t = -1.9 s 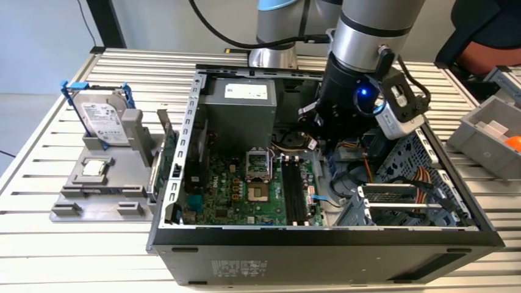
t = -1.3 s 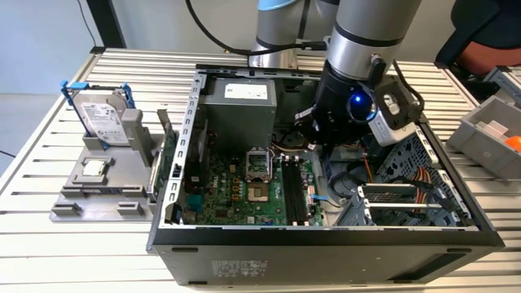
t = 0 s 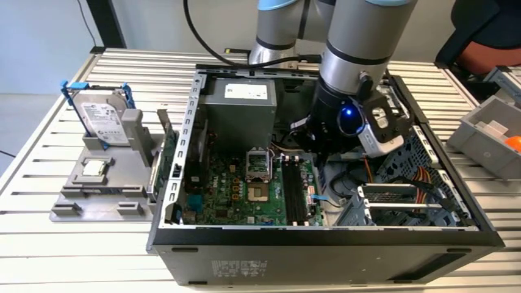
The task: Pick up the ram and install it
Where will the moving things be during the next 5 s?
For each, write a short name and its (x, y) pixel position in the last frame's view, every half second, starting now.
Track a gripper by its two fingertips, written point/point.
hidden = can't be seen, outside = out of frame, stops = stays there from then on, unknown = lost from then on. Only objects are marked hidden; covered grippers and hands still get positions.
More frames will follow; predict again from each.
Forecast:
RAM stick: (319, 173) (318, 176) (317, 177) (317, 177) (316, 180) (315, 181) (313, 183) (312, 185) (311, 187) stops
gripper: (319, 163)/(319, 163) (317, 166)/(317, 166) (317, 167)/(317, 167) (316, 168)/(316, 168) (316, 171)/(316, 171) (314, 173)/(314, 173) (312, 175)/(312, 175) (312, 178)/(312, 178) (311, 180)/(311, 180) (310, 182)/(310, 182) (308, 183)/(308, 183)

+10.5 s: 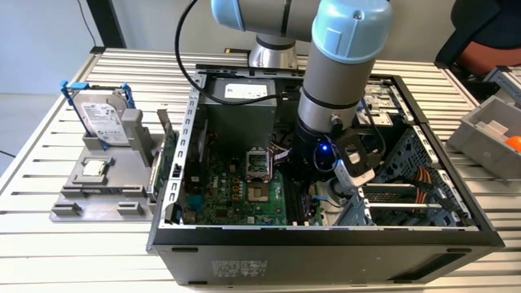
gripper: (303, 190)/(303, 190) (303, 190)/(303, 190) (302, 189)/(302, 189) (302, 189)/(302, 189) (302, 189)/(302, 189) (302, 190)/(302, 190) (302, 190)/(302, 190) (325, 186)/(281, 186) (327, 182)/(282, 181) (330, 175)/(283, 174) (306, 179)/(306, 179)

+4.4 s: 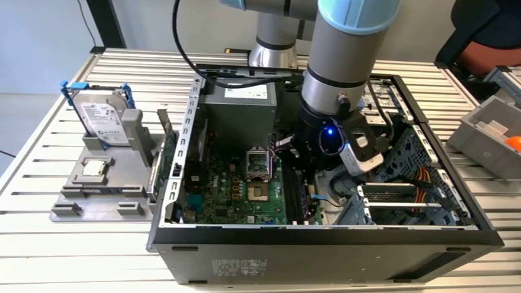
gripper: (330, 176)/(283, 176) (306, 179)/(306, 179) stops

